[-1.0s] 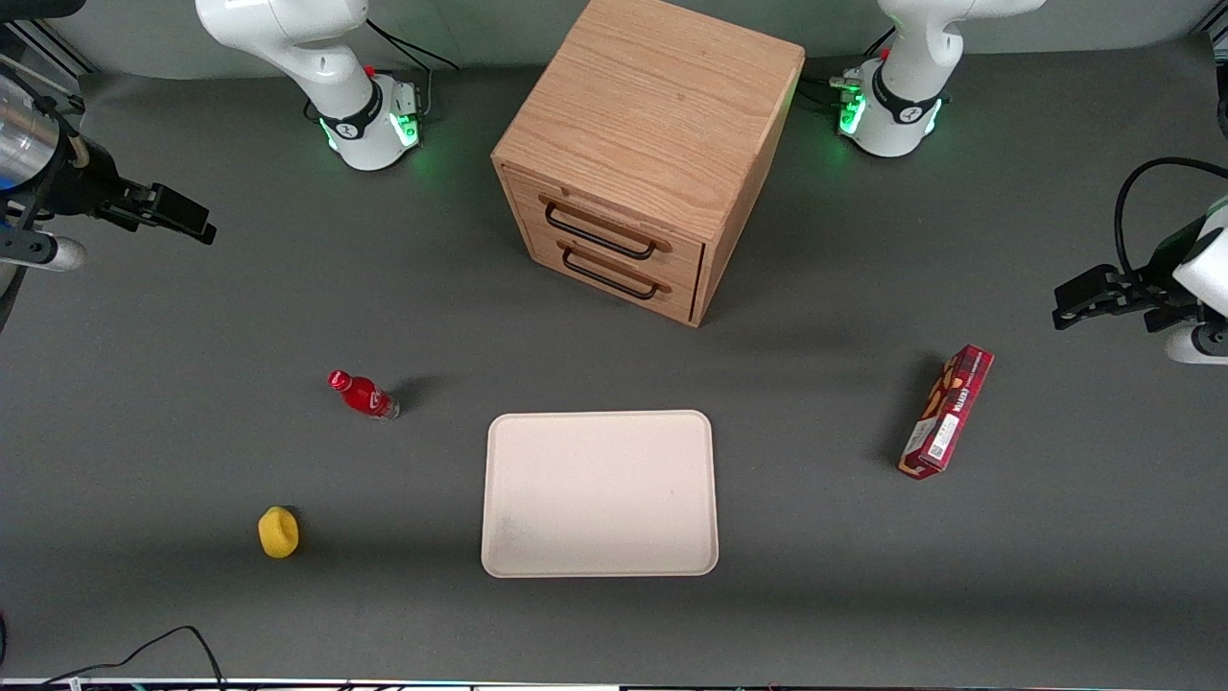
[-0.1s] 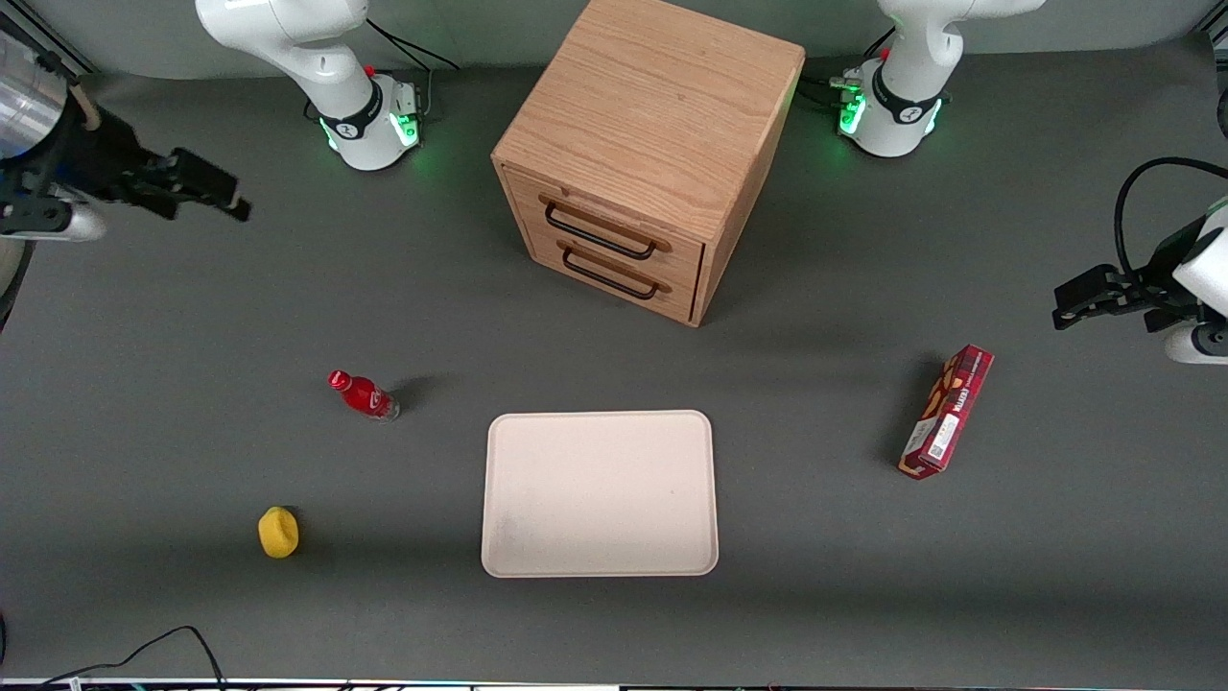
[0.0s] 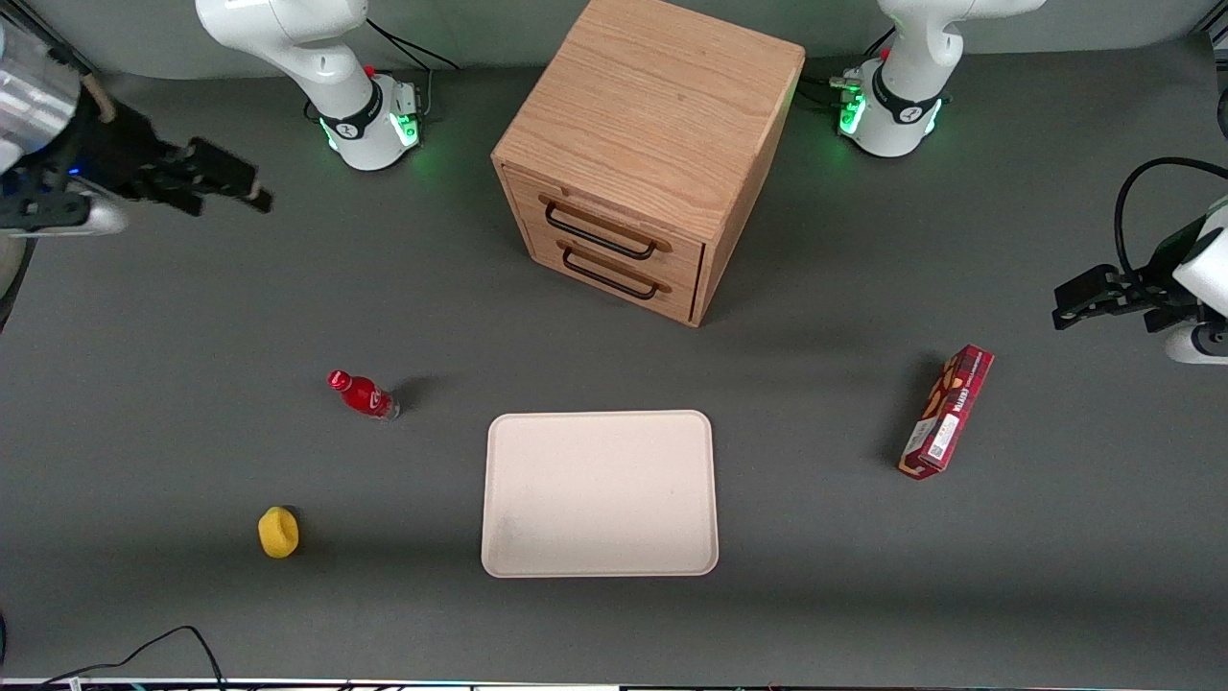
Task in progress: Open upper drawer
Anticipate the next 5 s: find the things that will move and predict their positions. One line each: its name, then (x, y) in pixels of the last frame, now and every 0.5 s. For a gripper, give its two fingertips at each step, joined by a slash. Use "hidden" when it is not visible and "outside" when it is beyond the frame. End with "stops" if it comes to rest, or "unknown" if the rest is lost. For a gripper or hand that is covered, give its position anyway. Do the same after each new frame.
wooden upper drawer with black handle: (637, 157) (637, 157) (637, 157) (637, 157) (637, 157) (637, 157) (621, 187) (601, 225) (581, 263) (567, 291) (564, 298)
gripper: (202, 210)/(267, 207) (394, 192)/(449, 140) (486, 261)/(515, 199) (556, 282)/(580, 225) (583, 285)/(606, 230) (590, 290)/(613, 237) (575, 332)/(600, 279) (544, 373)/(572, 321) (512, 414)/(537, 358) (468, 449)/(492, 385) (394, 344)/(439, 276)

